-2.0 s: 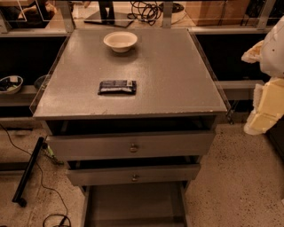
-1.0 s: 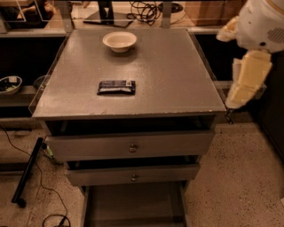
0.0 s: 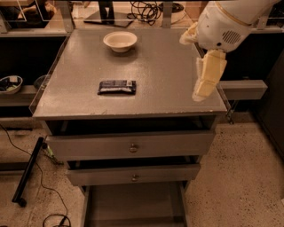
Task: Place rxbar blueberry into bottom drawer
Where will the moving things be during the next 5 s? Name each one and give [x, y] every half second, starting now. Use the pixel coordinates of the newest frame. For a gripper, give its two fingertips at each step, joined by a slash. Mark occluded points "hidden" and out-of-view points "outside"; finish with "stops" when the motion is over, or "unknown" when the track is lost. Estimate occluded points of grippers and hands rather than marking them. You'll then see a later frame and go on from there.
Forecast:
robot gripper with yellow fingers: [196, 98]/[182, 41] [187, 97]/[173, 42] [171, 98]/[160, 48] [163, 100]/[153, 56] [156, 95]/[147, 53] [145, 94]/[136, 55] [134, 93]/[126, 56] [131, 94]/[124, 59] [129, 96]/[122, 63] [126, 98]/[119, 66] [125, 101]/[117, 69]

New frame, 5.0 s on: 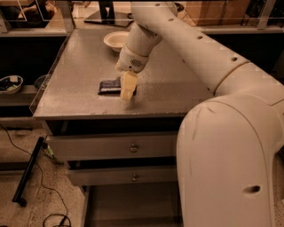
dark blue rxbar blueberry: [117, 87] [117, 87] [117, 87] [118, 87] [118, 87] [119, 85] [123, 76] [129, 76] [136, 80] [143, 87] [148, 94]
robot gripper with yellow fingers: [125, 101]/[117, 69] [121, 98]/[116, 75] [120, 96]/[116, 78] [119, 93]/[116, 81] [119, 92]/[117, 82] [120, 90]/[118, 79] [123, 82]/[120, 70] [129, 83]/[125, 69] [137, 87]/[132, 72] [143, 95]/[139, 76] [148, 102]/[144, 81]

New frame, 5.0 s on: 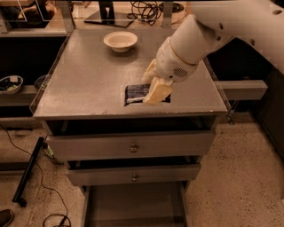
dark blue rxbar blueberry: [148, 94] [151, 95] [156, 108] [161, 123] [161, 139] [158, 153] [156, 160] [154, 168] [153, 173] [152, 179] [151, 188]
robot gripper with yellow fingers: [148, 102]/[144, 81] [150, 104]/[146, 82] [154, 118]/[151, 95] [159, 134]/[156, 110] [159, 150]/[156, 126] [157, 165]/[154, 141] [154, 172]/[152, 149] [152, 179]/[151, 156] [151, 185]/[150, 162] [150, 191]/[149, 168] [150, 199]/[149, 177]

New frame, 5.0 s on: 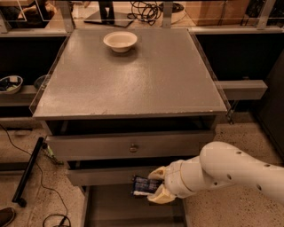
dark blue rxbar blueberry: [151, 188] [151, 192] [150, 193] [148, 195] [147, 197] [147, 200] [147, 202] [147, 203] [148, 204] stops
robot gripper with yellow fingers: [150, 199]/[149, 177] [149, 202]/[149, 181] [149, 203]/[150, 183] [146, 204]/[148, 185] [145, 206]/[147, 188] [145, 209]/[147, 191] [145, 211]/[147, 194] [145, 211]/[147, 195] [145, 212]/[148, 196] [146, 213]/[149, 198] [145, 214]/[147, 199]

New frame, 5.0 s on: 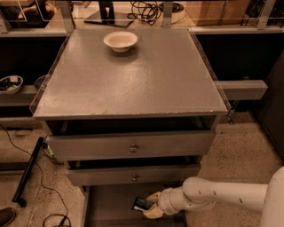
dark blue rxbar blueberry: [147, 206] [141, 209] [136, 212] [134, 213] [133, 214] [132, 212] [130, 211] [130, 213] [130, 215] [130, 216] [130, 218]
robot gripper with yellow fingers: [145, 214]/[147, 199] [139, 217]/[142, 202] [134, 220]/[137, 206] [132, 220]/[136, 207] [131, 221]/[134, 208] [130, 219]/[133, 206] [129, 218]/[132, 205] [128, 219]/[131, 207] [128, 221]/[131, 209] [129, 223]/[132, 211] [129, 224]/[132, 212]

